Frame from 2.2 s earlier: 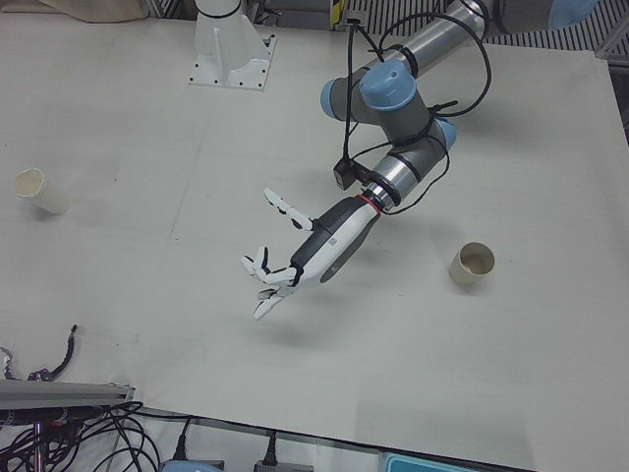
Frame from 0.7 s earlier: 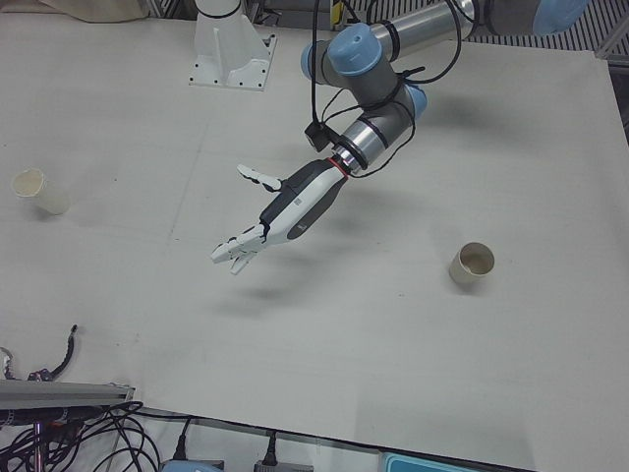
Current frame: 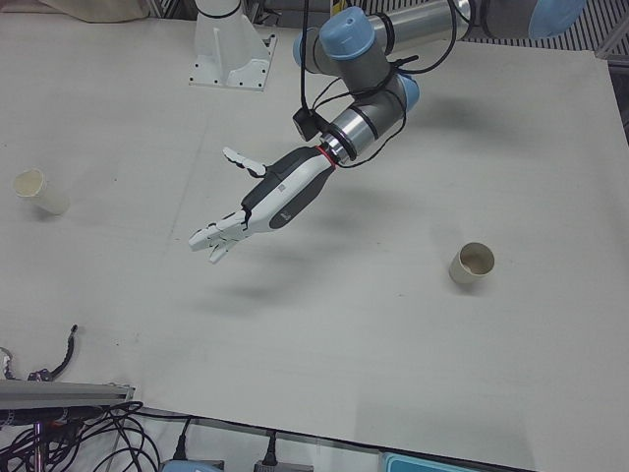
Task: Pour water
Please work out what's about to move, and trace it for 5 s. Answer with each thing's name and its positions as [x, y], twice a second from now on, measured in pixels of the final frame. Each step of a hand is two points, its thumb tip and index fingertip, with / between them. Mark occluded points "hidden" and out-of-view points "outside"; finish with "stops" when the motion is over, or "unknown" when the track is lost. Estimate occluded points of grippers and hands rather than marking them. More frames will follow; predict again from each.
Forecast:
right robot hand: [224, 149]/[191, 240] [213, 134]/[173, 235] [243, 142]/[216, 258] [354, 186]/[379, 318] [461, 187]/[532, 310] [473, 198]/[537, 307] [486, 210]/[543, 303] [482, 216]/[531, 305] [475, 220]/[517, 308] [469, 225]/[502, 311] [463, 229]/[492, 313]

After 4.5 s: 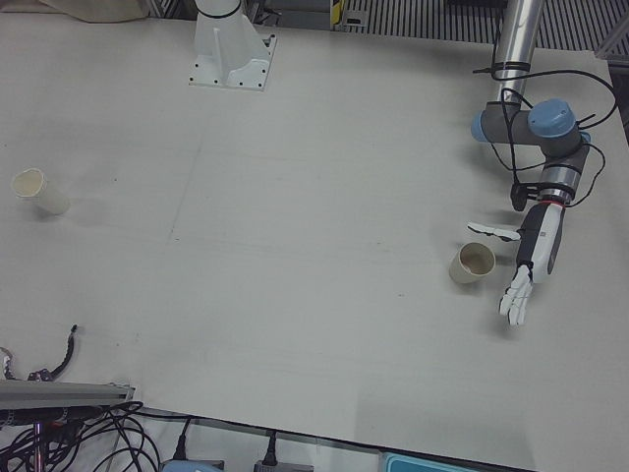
wide beige cup: [472, 263] [472, 263] [472, 263] [472, 263] [469, 254] [466, 245] [461, 236] [440, 219] [423, 207] [425, 209] [429, 213]
right robot hand: [469, 225]/[502, 311] [463, 229]/[492, 313] [459, 233]/[482, 312] [454, 238]/[472, 311] [454, 235]/[462, 292] [453, 231]/[452, 271] [451, 227]/[441, 251] [430, 212]/[418, 235] [413, 201]/[400, 222] [415, 202]/[402, 224] [419, 206]/[406, 227]
left robot hand: outside outside outside outside outside outside outside outside outside [16, 161]/[0, 220] [27, 165]/[0, 225]

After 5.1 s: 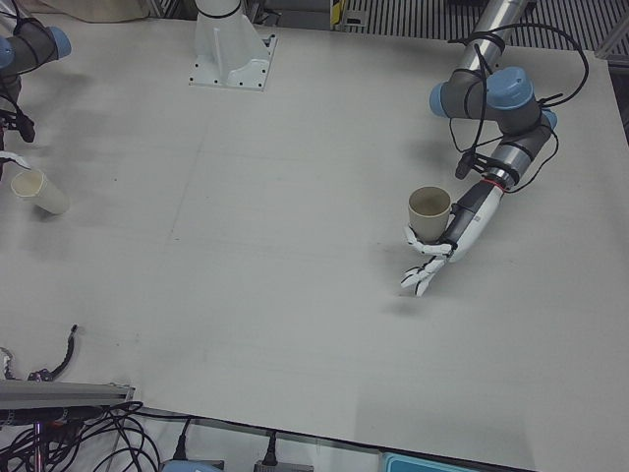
wide beige cup: [429, 213] [429, 215] [430, 216] [432, 215] [432, 215] [432, 215] [433, 215] [432, 214] [419, 208] [407, 202] [310, 186]
right robot hand: [420, 206]/[407, 227] [420, 209]/[408, 230] [421, 209]/[409, 231] [422, 209]/[410, 230] [423, 208]/[411, 230] [423, 208]/[411, 230] [423, 208]/[411, 230] [422, 207]/[409, 228] [410, 201]/[397, 222] [398, 195]/[385, 217] [309, 178]/[291, 201]
left robot hand: [30, 166]/[0, 226] [42, 172]/[0, 229] [47, 172]/[0, 229] [48, 167]/[0, 228] [52, 167]/[1, 227] [58, 169]/[3, 227] [62, 174]/[7, 225] [61, 178]/[10, 218] [38, 168]/[7, 191] [15, 158]/[4, 164] outside

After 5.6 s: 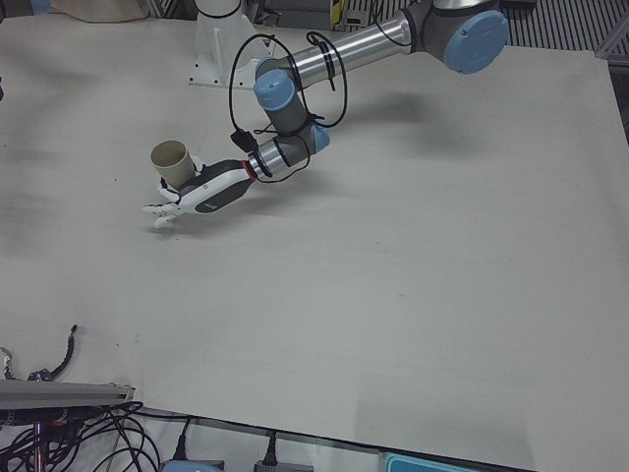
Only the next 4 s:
wide beige cup: [174, 164] [157, 147] [141, 129] [131, 119] [189, 142] [314, 195] [431, 244] [450, 247] [469, 251]
right robot hand: [184, 155]/[160, 181] [168, 140]/[144, 164] [153, 124]/[128, 147] [144, 114]/[118, 136] [197, 136]/[174, 159] [314, 188]/[296, 212] [422, 235]/[409, 260] [441, 238]/[428, 263] [459, 241]/[447, 266]
left robot hand: outside outside outside [86, 86]/[81, 116] [81, 78]/[71, 104] outside outside outside outside

